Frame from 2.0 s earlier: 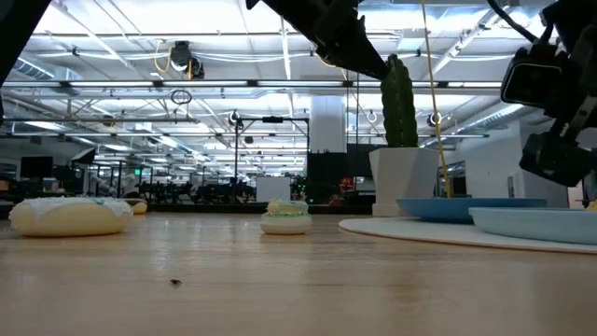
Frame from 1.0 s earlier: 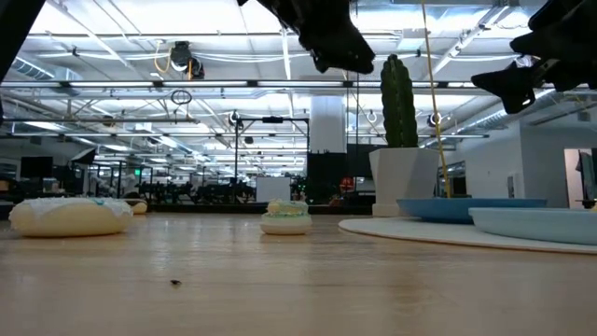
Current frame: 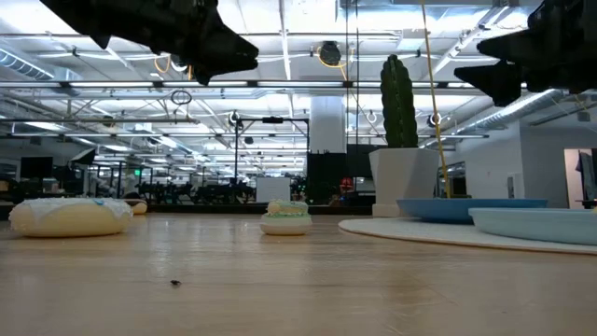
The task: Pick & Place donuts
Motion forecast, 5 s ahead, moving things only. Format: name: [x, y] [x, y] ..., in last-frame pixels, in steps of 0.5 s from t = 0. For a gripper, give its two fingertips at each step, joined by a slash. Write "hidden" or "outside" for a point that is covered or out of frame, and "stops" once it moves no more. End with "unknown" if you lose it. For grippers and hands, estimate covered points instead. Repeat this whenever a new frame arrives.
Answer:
robot's left gripper: [262, 64]/[262, 55] [244, 101]/[241, 92] [113, 156]/[113, 145] outside outside outside outside [114, 129]/[117, 100] [8, 139]/[20, 105] outside outside

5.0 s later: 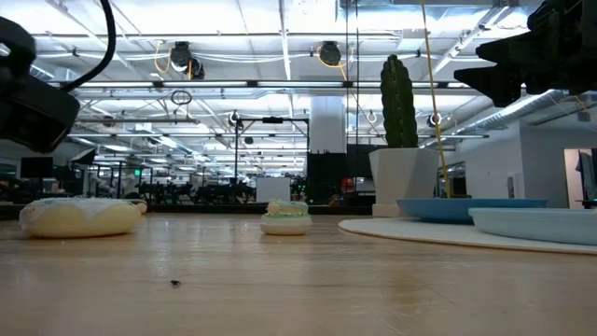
small orange donut with white icing: hidden [11, 205] [201, 123] [293, 78] [348, 89] [389, 95] [393, 96] [390, 103] [388, 108] [391, 109] [415, 108]
robot's left gripper: outside outside [250, 87]/[249, 86] [296, 86]/[296, 86] [352, 91]/[352, 91] [395, 89]/[395, 89] [391, 94]/[391, 94] [390, 101]/[390, 102] [385, 108]/[386, 108] [386, 103]/[387, 104] [384, 89]/[387, 92]
robot's right gripper: [475, 69]/[457, 86] [475, 69]/[457, 86] [475, 70]/[457, 86] [475, 66]/[457, 83] [463, 58]/[452, 82] [445, 78]/[443, 101] [420, 86]/[420, 107] [388, 86]/[389, 106] [381, 86]/[383, 103] [384, 99]/[386, 110] [391, 100]/[391, 100]

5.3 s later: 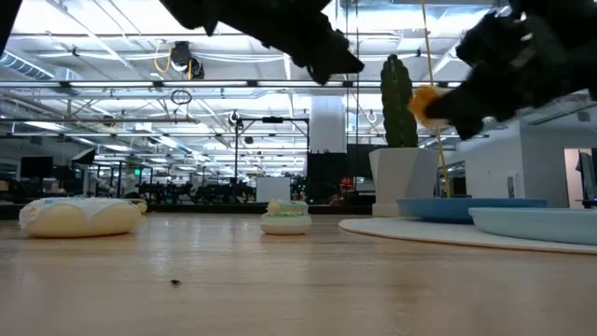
small orange donut with white icing: [429, 107] [474, 142] [520, 177] [553, 206] [542, 211] stops
small donut with green sprinkles: [285, 223] [285, 223] [285, 223] [285, 223] [285, 223] [285, 223] [285, 223] [285, 223] [285, 223] [289, 216] [309, 184]
robot's left gripper: [361, 63]/[365, 67] [339, 94]/[342, 97] [339, 94]/[342, 97] [338, 97]/[341, 100] [338, 98]/[341, 101] [328, 133]/[329, 132] [295, 141]/[288, 140] [284, 175]/[276, 182] [293, 201]/[273, 215] [290, 222]/[277, 233] [310, 186]/[309, 187]
robot's right gripper: [432, 106]/[431, 107] [545, 186]/[544, 189] [554, 186]/[549, 201] [538, 169]/[535, 201] [491, 118]/[483, 153] [455, 66]/[442, 79] [467, 45]/[454, 57] [469, 34]/[456, 47] stops

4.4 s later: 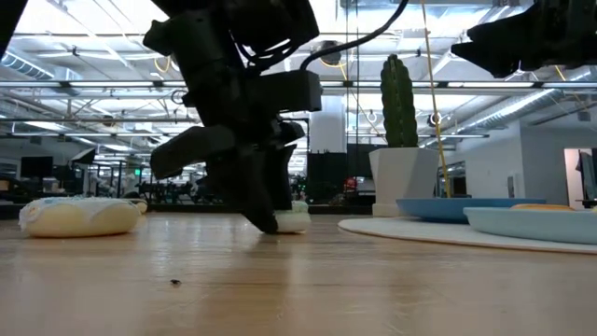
small donut with green sprinkles: [285, 222] [305, 190] [395, 52] [398, 44] [375, 76] [352, 108] [347, 106] [352, 102] [362, 98] [413, 105] [514, 169]
robot's left gripper: [290, 223]/[275, 234] [296, 206]/[296, 207] [408, 59]/[408, 59] [406, 24]/[406, 24] [376, 110]/[376, 110] [357, 113]/[357, 113] [352, 111]/[352, 111] [357, 106]/[357, 107] [366, 85]/[368, 91] [387, 47]/[388, 50] [376, 69]/[378, 72]
robot's right gripper: [468, 33]/[455, 47] [468, 33]/[455, 48] [467, 45]/[454, 61] [465, 39]/[446, 57] [423, 60]/[417, 78] [390, 64]/[390, 89] [364, 79]/[367, 103] [363, 89]/[366, 104] [368, 78]/[368, 79] [414, 94]/[414, 95] [511, 155]/[511, 155]

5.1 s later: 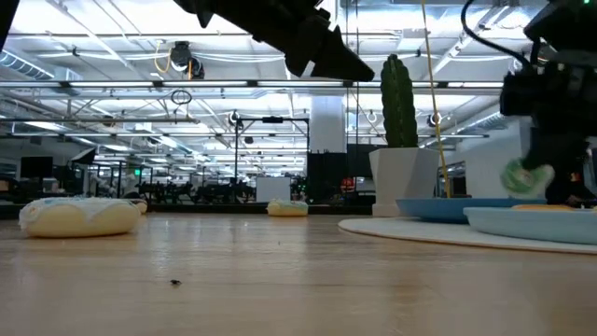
small donut with green sprinkles: [527, 177] [573, 196] [570, 203] [565, 209] stops
robot's left gripper: [374, 74]/[376, 76] [371, 80]/[373, 82] [370, 83]/[371, 85] [372, 58]/[371, 58] [294, 40]/[293, 37] [253, 44]/[253, 40] [252, 40]/[252, 36] [197, 74]/[187, 65] [18, 29]/outside outside outside
robot's right gripper: [524, 162]/[524, 162] [565, 175]/[565, 179] [541, 156]/[537, 183] [467, 78]/[450, 103] [481, 31]/[459, 49] [489, 46]/[472, 57] [483, 69]/[467, 77] [484, 53]/[468, 64] stops

